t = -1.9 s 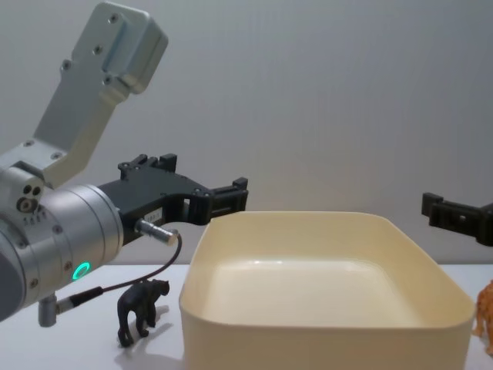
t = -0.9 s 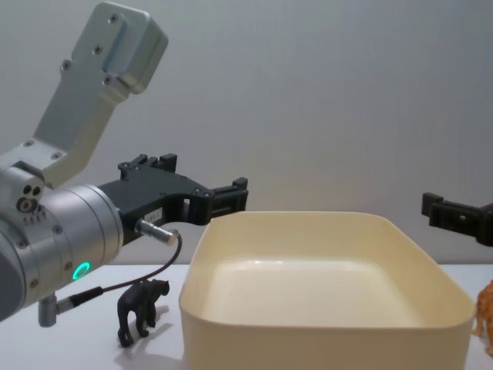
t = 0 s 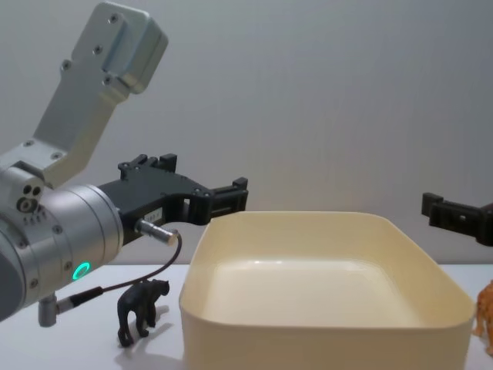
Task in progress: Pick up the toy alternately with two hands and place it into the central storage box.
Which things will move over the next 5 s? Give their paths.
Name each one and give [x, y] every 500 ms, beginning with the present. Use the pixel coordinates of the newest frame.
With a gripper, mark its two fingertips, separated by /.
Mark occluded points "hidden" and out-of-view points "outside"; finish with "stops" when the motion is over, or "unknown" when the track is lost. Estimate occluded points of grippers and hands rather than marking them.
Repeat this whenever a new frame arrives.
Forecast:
yellow toy cow: hidden hidden hidden hidden hidden hidden hidden [491, 271] [491, 248] [490, 196] [468, 160]
right gripper: [426, 206]/[491, 199] [444, 214]/[491, 207] outside outside outside outside outside outside outside outside [450, 179]/[464, 172]

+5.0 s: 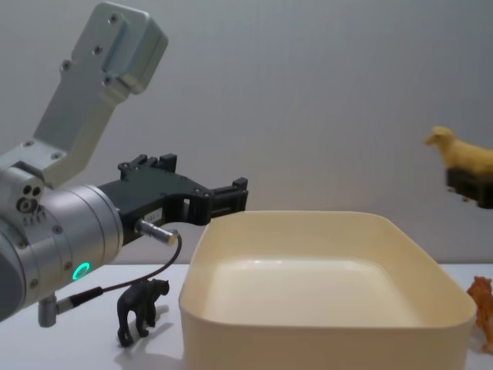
yellow toy cow: [468, 160] [371, 273] [366, 302] [360, 312] [357, 315] stops
orange toy tiger: [486, 310] [486, 310] [486, 310] [486, 310] [486, 310] [486, 310] [486, 310] [486, 310] [484, 294] [481, 275] [477, 256]
right gripper: [450, 179]/[464, 172] [350, 186]/[379, 175] [313, 190]/[360, 173] [387, 191]/[440, 176] [453, 217]/[491, 203] [470, 284]/[491, 271] [469, 308]/[491, 292] [465, 322]/[491, 304] [464, 308]/[490, 292] [465, 286]/[487, 274] [466, 264]/[483, 255]

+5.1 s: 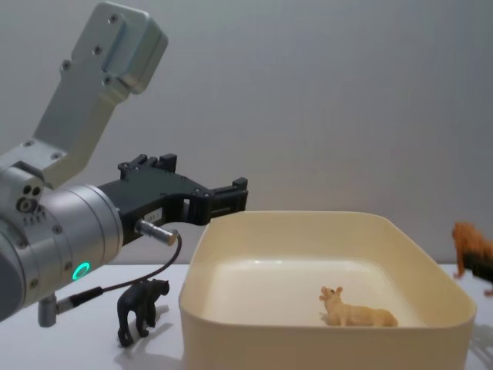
yellow toy cow: [357, 315] [355, 319] [352, 324] stops
orange toy tiger: [477, 252] [435, 264] [393, 276] [370, 288] stops
left gripper: [169, 165]/[242, 193] [169, 165]/[242, 193] [169, 165]/[242, 193] [169, 165]/[242, 193] [169, 165]/[242, 193] [158, 179]/[230, 208] [116, 224]/[186, 252] [92, 255]/[159, 279] [96, 265]/[158, 290] [102, 276]/[159, 303] [116, 283]/[167, 299]
right gripper: [466, 260]/[482, 251] [411, 228]/[438, 221] [357, 197]/[394, 190] [340, 180]/[387, 175] [378, 173]/[430, 169] [398, 169]/[453, 166] [405, 168]/[459, 165] stops

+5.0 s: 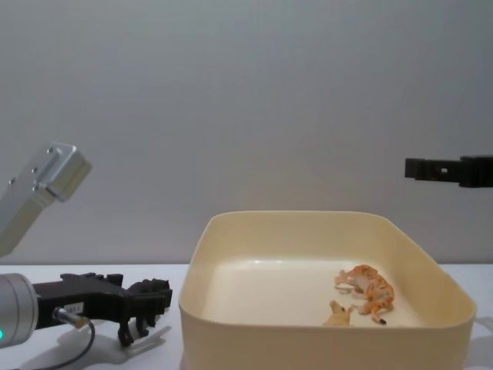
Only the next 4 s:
black toy panther: [140, 307] [139, 304] [134, 283] [158, 210] [204, 157] [265, 223] [297, 283] [310, 290] [323, 298]
left gripper: [116, 283]/[167, 299] [143, 288]/[159, 297] [136, 271]/[150, 278] [159, 198]/[173, 204] [204, 145]/[217, 150] [257, 124]/[281, 127] [287, 120]/[318, 121] [305, 119]/[334, 119] [324, 118]/[350, 117]

